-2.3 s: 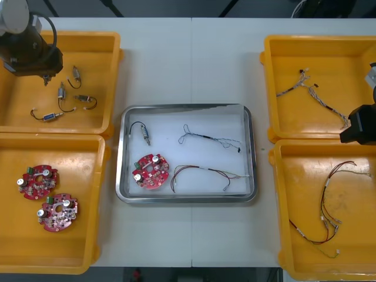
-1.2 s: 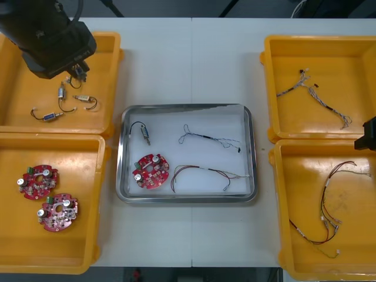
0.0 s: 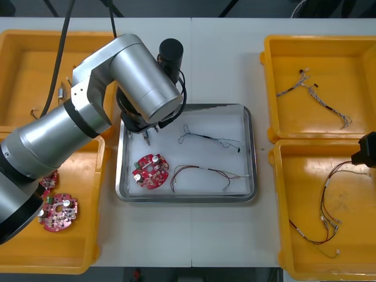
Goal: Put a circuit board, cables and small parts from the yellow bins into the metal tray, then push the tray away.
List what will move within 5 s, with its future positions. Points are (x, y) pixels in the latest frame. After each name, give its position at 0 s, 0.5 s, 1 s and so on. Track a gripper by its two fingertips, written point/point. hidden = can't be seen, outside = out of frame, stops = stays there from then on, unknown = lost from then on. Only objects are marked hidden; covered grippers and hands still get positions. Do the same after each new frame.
small blue solenoid with wire: (150, 120) hidden (151, 133) stops
left gripper: (147, 123)/(156, 119) (147, 134)/(157, 129) (146, 136)/(159, 129) (133, 129)/(148, 122) (98, 117)/(116, 109) (59, 104)/(79, 98) outside outside outside outside outside
right gripper: (360, 157)/(367, 141) (360, 157)/(367, 141) (360, 157)/(367, 141) (359, 158)/(366, 141) (351, 155)/(359, 138) (317, 153)/(325, 136) (263, 162)/(270, 146) (216, 185)/(221, 170) (193, 204)/(195, 189) (189, 208)/(190, 194) (189, 205)/(189, 196)

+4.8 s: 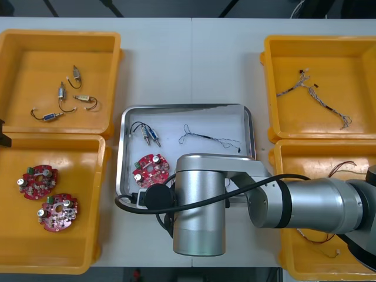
small blue solenoid with wire: (151, 133) (151, 133) (155, 132) (153, 117) (155, 96) (156, 76) (155, 58) (157, 46) (158, 42) stops
metal tray: (186, 154) (187, 154) (189, 153) (186, 137) (187, 113) (188, 90) (188, 70) (188, 59) stops
red circuit board: (151, 172) (151, 172) (152, 169) (151, 153) (153, 129) (156, 106) (156, 87) (157, 75) (158, 71) stops
small silver solenoid with wire: (143, 132) (143, 132) (146, 129) (145, 115) (147, 95) (149, 74) (148, 57) (149, 45) (151, 41) stops
thin blue-grey cable: (209, 138) (209, 138) (211, 140) (209, 125) (210, 101) (210, 80) (208, 61) (208, 50) (209, 47) stops
red and black cable: (204, 175) (204, 175) (206, 176) (203, 159) (205, 134) (205, 110) hidden hidden hidden (206, 75) (206, 75)
right gripper: (189, 207)/(189, 195) (189, 202)/(189, 197) (188, 204)/(189, 199) (186, 186)/(186, 181) (187, 158)/(187, 153) (188, 131)/(189, 126) (191, 109)/(192, 105) (194, 97)/(196, 92) (195, 96)/(197, 87) (196, 98)/(199, 85) (207, 100)/(212, 86)

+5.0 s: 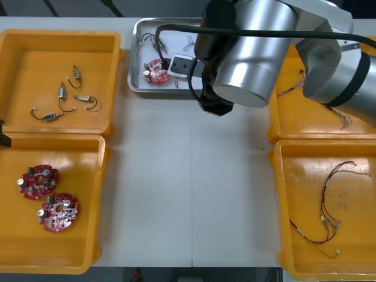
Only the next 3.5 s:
right gripper: (207, 100)/(212, 86) (261, 110)/(269, 95) (317, 118)/(325, 101) (363, 139)/(372, 122) outside (357, 155)/(365, 138) stops

